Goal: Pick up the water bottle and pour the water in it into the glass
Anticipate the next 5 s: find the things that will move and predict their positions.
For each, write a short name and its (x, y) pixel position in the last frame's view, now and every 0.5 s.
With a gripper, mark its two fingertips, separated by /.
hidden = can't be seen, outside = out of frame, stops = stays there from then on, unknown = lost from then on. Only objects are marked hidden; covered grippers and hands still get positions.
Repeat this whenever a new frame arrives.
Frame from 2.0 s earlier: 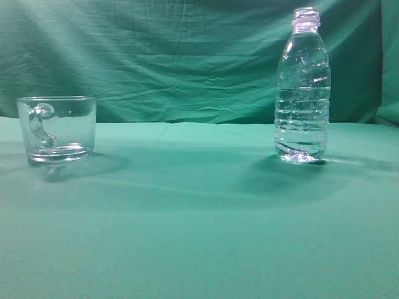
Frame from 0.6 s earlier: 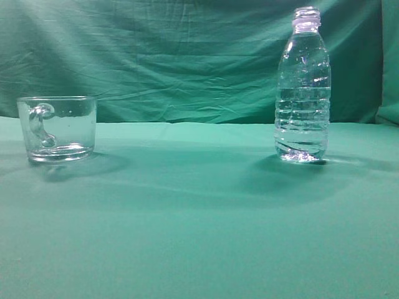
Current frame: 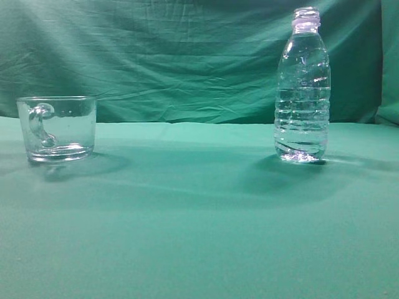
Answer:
clear plastic water bottle: (303, 88) (303, 88) (303, 88) (303, 88) (303, 88) (300, 88) (296, 67) (253, 22) (193, 24) (147, 63) (140, 69)
robot's right gripper: outside outside (314, 47)/(361, 59) (279, 107)/(321, 115) (269, 110)/(301, 112) (276, 112)/(294, 113) (273, 90)/(289, 92) (242, 34)/(256, 32) (186, 52)/(198, 45) (150, 89)/(159, 78) (149, 93)/(153, 79)

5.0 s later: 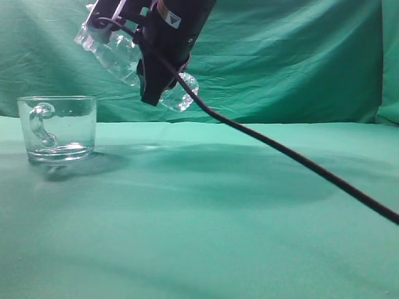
clear plastic water bottle: (140, 69) (136, 65) (137, 64) (138, 63) (138, 63) (141, 62) (141, 62) (138, 59) (146, 26) (204, 34) (262, 42)
robot's right gripper: (149, 93)/(153, 79) (149, 87)/(148, 71) (150, 82)/(146, 66) (154, 81)/(150, 65) (154, 81)/(150, 65) (157, 80)/(153, 64) (158, 80)/(153, 64) (149, 84)/(151, 69) (145, 41)/(159, 35) (223, 33)/(237, 35) (292, 56)/(303, 58)

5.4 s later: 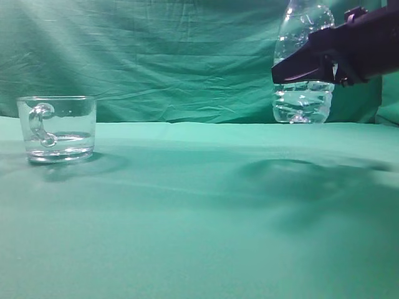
clear plastic water bottle: (304, 49) (309, 83) (308, 89) stops
robot's right gripper: (280, 74)/(291, 77) (285, 109)/(296, 110) (276, 105)/(299, 108) (280, 8)/(310, 20) outside outside stops

